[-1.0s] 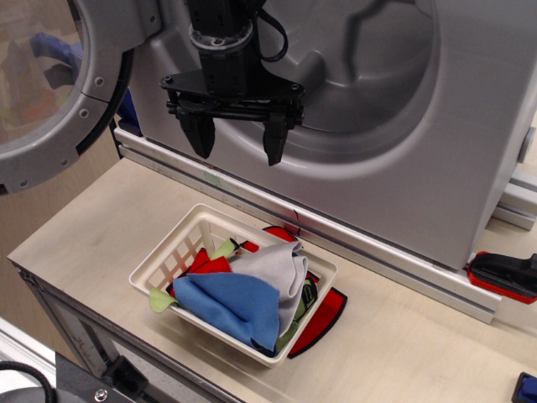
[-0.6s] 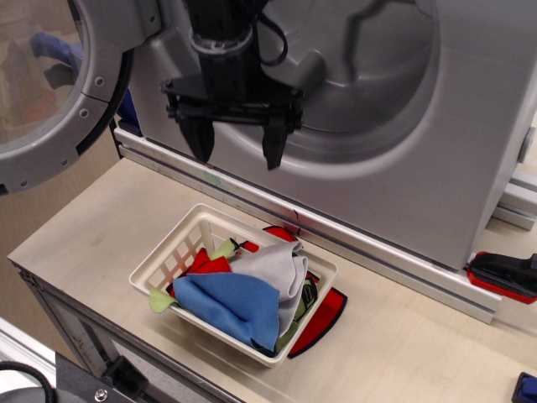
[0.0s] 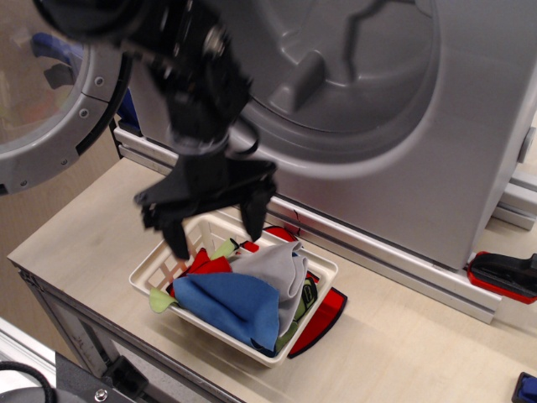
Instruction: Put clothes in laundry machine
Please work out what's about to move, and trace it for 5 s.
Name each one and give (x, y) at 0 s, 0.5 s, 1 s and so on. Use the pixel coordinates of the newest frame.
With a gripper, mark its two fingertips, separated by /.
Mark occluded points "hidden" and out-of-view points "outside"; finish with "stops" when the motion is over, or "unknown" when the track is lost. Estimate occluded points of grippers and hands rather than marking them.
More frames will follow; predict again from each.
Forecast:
blue felt pants: (231, 307) (222, 312) (222, 316) (230, 317) (236, 310) (251, 284) (256, 231) (266, 172) (300, 116) (316, 103) (325, 94)
small red cloth: (206, 273) (210, 277) (222, 290) (231, 295) (232, 284) (245, 254) (260, 201) (278, 143) (307, 86) (321, 79) (330, 71)
light green sock: (191, 276) (192, 278) (196, 282) (206, 289) (206, 284) (204, 255) (209, 204) (219, 149) (251, 103) (269, 93) (281, 89)
light gray cloth: (268, 284) (271, 287) (276, 292) (284, 294) (286, 294) (294, 290) (281, 289) (267, 288) stops
white plastic laundry basket: (233, 285) (233, 285) (233, 285) (236, 285) (239, 287) (246, 285) stops
green cloth with black trim: (294, 315) (294, 315) (294, 317) (298, 319) (294, 324) (285, 332) (282, 336) stops
black robot gripper: (182, 259)/(255, 240) (179, 285)/(245, 267) (187, 297)/(253, 285) (202, 302)/(261, 292) (221, 284)/(253, 280) (237, 243)/(252, 240) (245, 183)/(257, 180) (254, 120)/(268, 116) (279, 68)/(293, 64) (295, 62)/(308, 58) (305, 55)/(318, 51)

